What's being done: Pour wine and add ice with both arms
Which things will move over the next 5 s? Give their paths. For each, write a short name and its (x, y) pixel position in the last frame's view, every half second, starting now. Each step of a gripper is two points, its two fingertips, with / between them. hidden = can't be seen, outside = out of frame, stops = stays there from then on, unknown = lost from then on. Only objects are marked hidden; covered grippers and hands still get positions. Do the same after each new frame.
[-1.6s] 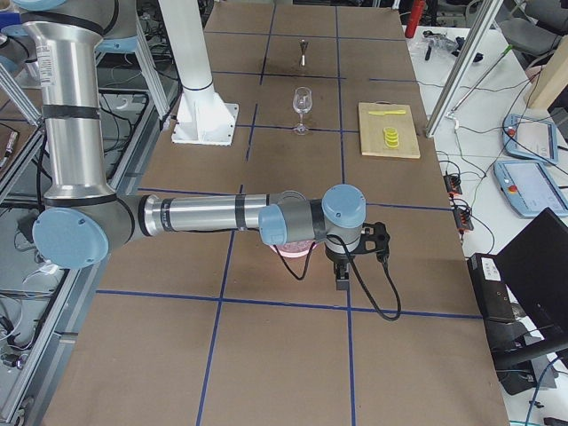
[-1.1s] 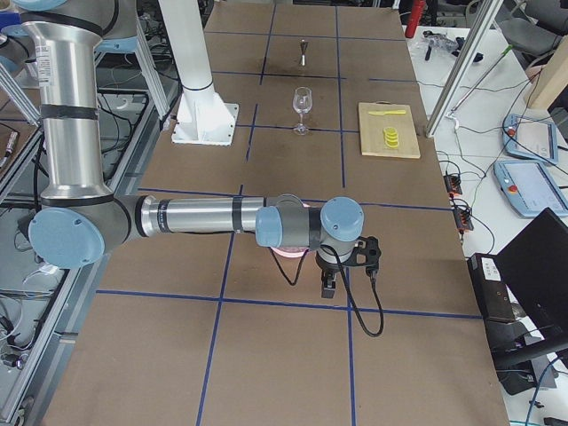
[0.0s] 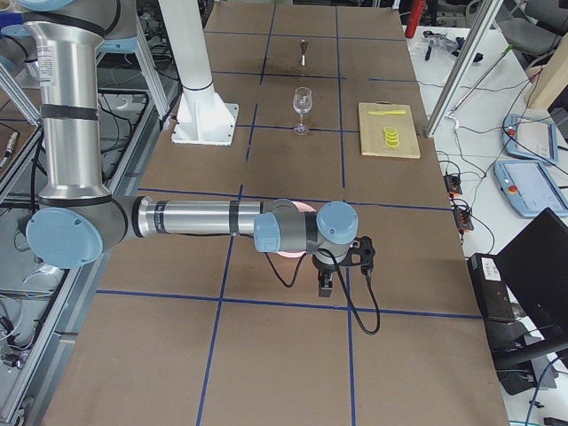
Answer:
robot's left gripper: outside outside/(312, 0) (310, 8)/(305, 14) (300, 26)/(294, 33) (292, 41)/(286, 47) (297, 44)/(290, 51) (298, 48)/(292, 55) (302, 50)/(299, 59) (306, 49)/(304, 58) (309, 50)/(307, 57) (307, 54)/(305, 59)
robot's right gripper: (322, 258)/(322, 289) (319, 254)/(320, 284) (315, 244)/(317, 274) (315, 240)/(318, 269) (316, 238)/(320, 267) stops

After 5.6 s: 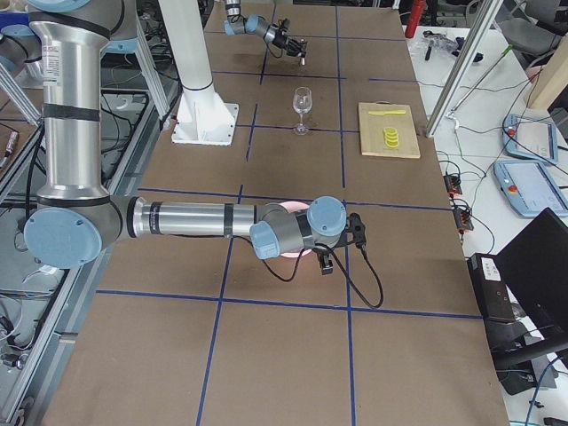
steel jigger: (304, 52) (304, 48) (305, 54) (305, 61) (303, 68) (302, 71) (304, 72) (305, 73) stops
robot's left gripper: (305, 57)/(304, 60) (307, 52)/(306, 54) (307, 55)/(306, 56) (307, 68)/(306, 70) (306, 74)/(304, 76) (305, 76)/(302, 78) (308, 78)/(305, 81) (310, 79)/(308, 83) stops

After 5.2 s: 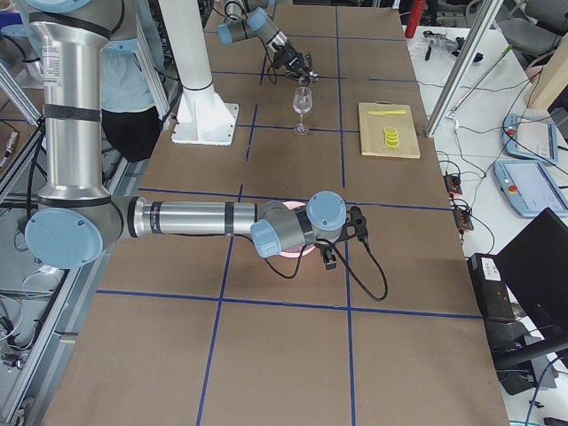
steel jigger: (307, 77) (308, 78) (309, 77) (310, 77) (311, 74) (312, 68) (312, 63) (310, 60) (307, 57) (304, 55) (301, 56)
robot's left gripper: (314, 82)/(310, 85) (314, 82)/(311, 85) (315, 81)/(311, 83) (315, 80)/(311, 83) (316, 78)/(313, 81) (318, 73)/(314, 77) (315, 69)/(312, 72) (309, 58)/(307, 60) (310, 54)/(309, 56) (306, 57)/(305, 59) (303, 61)/(302, 63)
robot's right gripper: (319, 232)/(327, 260) (319, 231)/(327, 259) (319, 231)/(327, 259) (319, 230)/(328, 258) (319, 229)/(327, 257) (320, 227)/(328, 255) (321, 223)/(327, 251) (324, 216)/(328, 243) stops

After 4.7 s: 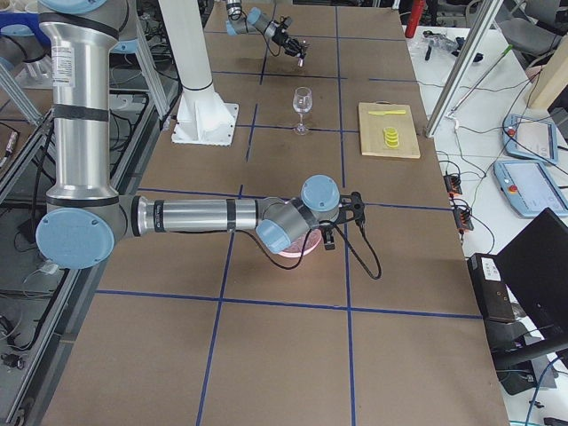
robot's left gripper: (305, 59)/(304, 61) (303, 61)/(302, 63) (302, 62)/(301, 64) (302, 63)/(300, 65) (301, 63)/(299, 65) (301, 60)/(297, 66) (294, 57)/(286, 65) (285, 48)/(276, 54) (286, 38)/(276, 45) (288, 34)/(278, 41) (289, 34)/(278, 41)
robot's right gripper: (324, 214)/(329, 242) (324, 214)/(328, 242) (324, 214)/(328, 242) (324, 214)/(328, 242) (324, 214)/(328, 242) (324, 213)/(329, 240) (324, 209)/(329, 236) (324, 209)/(328, 236) (306, 214)/(306, 240) (297, 214)/(293, 238) (293, 219)/(287, 239)

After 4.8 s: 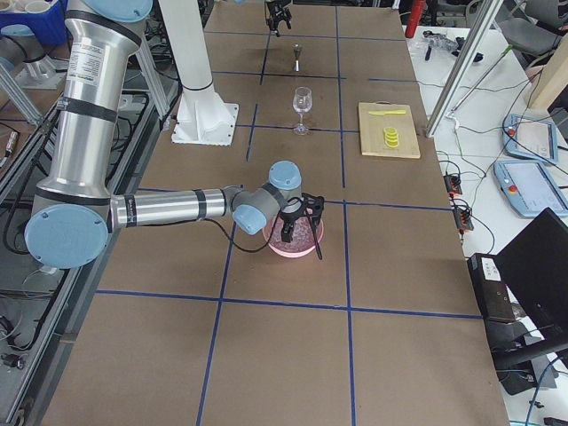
clear ice cube: (285, 238) (285, 238) (287, 224) (293, 186) (299, 148) (299, 120) (295, 100) (293, 90) (295, 95) (302, 107) (303, 107)
robot's left gripper: (289, 34)/(278, 41) (289, 34)/(278, 41) (291, 32)/(281, 40) (292, 32)/(282, 40) (292, 32)/(282, 40) (292, 32)/(282, 40) (292, 33)/(282, 40) (292, 33)/(283, 40) (292, 33)/(283, 41) (294, 34)/(285, 41) (308, 26)/(300, 34)
robot's right gripper: (294, 217)/(289, 239) (291, 223)/(287, 238) (292, 224)/(291, 229) (306, 188)/(305, 194) (311, 142)/(310, 148) (305, 100)/(303, 104) (300, 83)/(298, 88) (300, 83)/(298, 88) (306, 77)/(298, 95) (317, 101)/(310, 121) (323, 158)/(323, 180)

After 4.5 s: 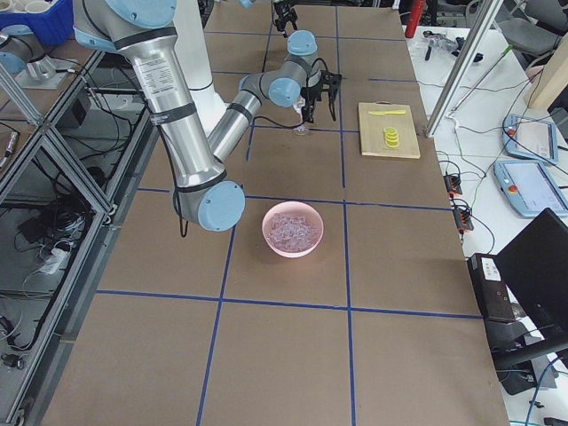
robot's left gripper: (295, 34)/(285, 41) (308, 26)/(300, 34) (314, 14)/(307, 21) (313, 4)/(307, 11) outside outside outside outside outside outside outside
robot's right gripper: (317, 103)/(310, 123) (323, 160)/(323, 181) (328, 220)/(334, 245) (322, 248)/(329, 275) (320, 252)/(326, 279) (319, 251)/(325, 279) (319, 251)/(325, 279) (317, 257)/(324, 285) stops

